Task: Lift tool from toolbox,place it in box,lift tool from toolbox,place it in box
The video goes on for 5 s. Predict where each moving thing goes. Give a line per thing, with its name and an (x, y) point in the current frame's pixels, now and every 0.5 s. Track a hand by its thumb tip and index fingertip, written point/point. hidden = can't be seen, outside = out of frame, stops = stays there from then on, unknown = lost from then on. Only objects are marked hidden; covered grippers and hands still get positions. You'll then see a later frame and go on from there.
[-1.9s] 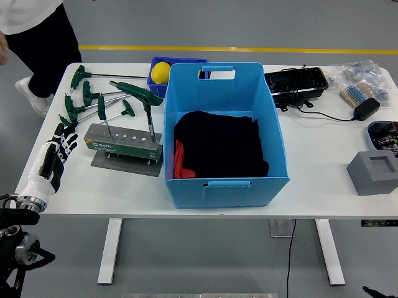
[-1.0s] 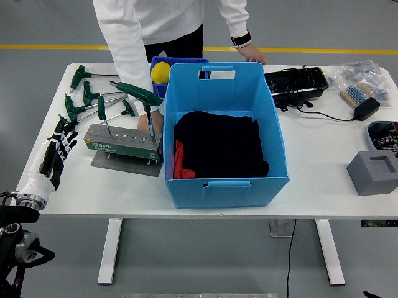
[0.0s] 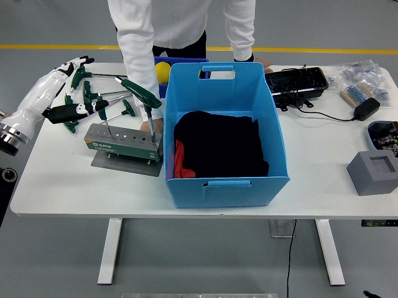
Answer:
large green T-handle hex key: (144, 108) (144, 108) (144, 108) (144, 108) (145, 109) (146, 109) (146, 108) (148, 106) (150, 104) (150, 102) (154, 93)
small green T-handle hex key: (104, 115) (104, 115) (104, 115) (104, 115) (104, 115) (104, 115) (105, 116) (107, 117) (108, 118) (108, 118) (112, 120)
green and grey metal tool rack: (124, 149) (124, 149) (124, 149) (124, 149) (124, 149) (124, 149) (125, 149) (126, 150) (127, 151) (128, 151) (131, 154)
left robot hand: (108, 103)/(93, 60) (134, 128)/(148, 84) (148, 132)/(168, 94) (146, 127)/(155, 94) (148, 126)/(150, 97) (151, 124)/(147, 98) (157, 121)/(147, 98) (164, 115)/(149, 94) (168, 107)/(151, 91) (167, 104)/(151, 89) (170, 89)/(152, 76)
right robot hand: (364, 291)/(381, 297) (364, 290)/(381, 297) (366, 289)/(380, 297) (367, 287)/(376, 297) stops
human hand on the left: (162, 137)/(160, 155) (162, 137)/(160, 155) (162, 137)/(160, 155) (162, 137)/(160, 155) (162, 137)/(160, 155) (162, 137)/(160, 155) (162, 137)/(160, 155) (163, 137)/(161, 154) (163, 137)/(161, 153) (163, 137)/(159, 150) (164, 132)/(155, 142)
human hand on the right: (252, 68)/(267, 73) (252, 68)/(267, 73) (252, 68)/(267, 73) (252, 68)/(267, 73) (252, 68)/(267, 73) (252, 68)/(267, 73) (252, 68)/(267, 73) (252, 68)/(267, 73) (261, 60)/(272, 63) (262, 86)/(278, 103) (266, 97)/(275, 102)

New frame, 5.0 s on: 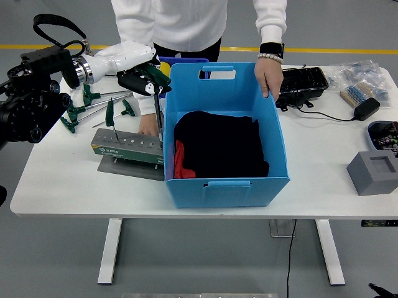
large green T-handle hex key: (154, 93) (156, 87) (159, 66) (199, 65) (229, 121) (239, 137) (237, 142) (213, 136) (196, 134) (193, 135) (193, 135)
left robot hand: (170, 89)/(152, 76) (172, 76)/(155, 63) (168, 58)/(155, 42) (205, 60)/(196, 39) (236, 119)/(231, 97) (244, 138)/(241, 119) (238, 145)/(239, 127) (247, 134)/(248, 116) (260, 111)/(261, 92) (241, 71)/(240, 50) (175, 70)/(170, 51)
human hand on the left: (164, 132)/(155, 142) (169, 129)/(152, 139) (165, 135)/(155, 140) (156, 134)/(149, 139) (145, 132)/(129, 135) outside outside outside (146, 134)/(136, 143) stops
human hand on the right: (266, 97)/(275, 102) (272, 96)/(282, 101) (272, 96)/(282, 101) (267, 93)/(276, 99) (272, 78)/(277, 84) (256, 61)/(266, 61) (250, 67)/(264, 70) stops

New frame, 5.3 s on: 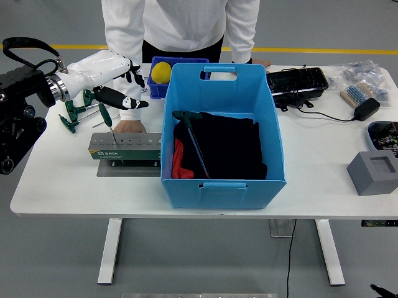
small green T-handle hex key: (108, 122) (108, 122) (108, 122) (108, 122) (108, 122) (108, 121) (109, 119) (113, 115) (114, 103) (120, 86) (160, 92)
left robot hand: (148, 104)/(144, 86) (132, 143)/(129, 126) (124, 147)/(120, 131) (119, 148)/(113, 133) (117, 147)/(107, 132) (117, 145)/(104, 130) (121, 142)/(104, 125) (126, 131)/(108, 113) (131, 113)/(112, 95) (139, 91)/(116, 74) (181, 93)/(157, 76)
human hand on the left: (146, 134)/(136, 143) (146, 134)/(136, 143) (146, 134)/(136, 143) (146, 134)/(136, 143) (146, 134)/(136, 143) (146, 134)/(136, 143) (144, 134)/(134, 142) (141, 133)/(132, 139) (139, 132)/(128, 137) outside outside
human hand on the right: (250, 67)/(265, 70) (250, 67)/(265, 70) (250, 67)/(265, 70) (250, 67)/(265, 70) (250, 67)/(265, 70) (250, 67)/(265, 70) (250, 67)/(265, 70) (250, 67)/(265, 70) (250, 67)/(265, 70) (251, 67)/(266, 70) (233, 60)/(244, 63)

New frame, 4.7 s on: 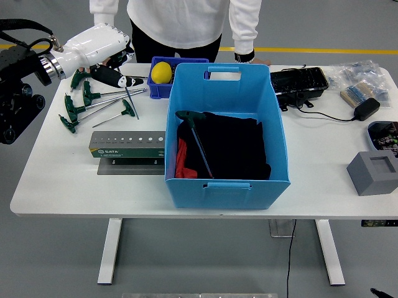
small green T-handle hex key: (123, 79) (185, 100) (221, 123) (224, 156) (223, 179) hidden hidden hidden hidden hidden hidden
left robot hand: (143, 81)/(118, 66) (206, 101)/(183, 83) (233, 132)/(221, 112) (232, 157)/(234, 133) (228, 159)/(235, 133) (213, 109)/(214, 93) (140, 82)/(151, 92) (104, 86)/(120, 95) (78, 92)/(99, 96) (83, 91)/(102, 96) (98, 94)/(104, 96)
human hand on the right: (251, 67)/(266, 70) (221, 55)/(229, 59) (170, 33)/(177, 38) (78, 33)/(86, 39) outside outside outside outside outside outside outside

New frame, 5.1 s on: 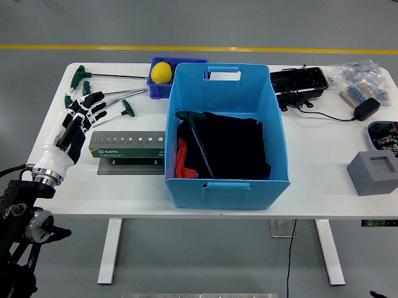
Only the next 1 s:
left robot hand: (101, 94)/(104, 96) (85, 82)/(90, 88) (63, 85)/(81, 83)

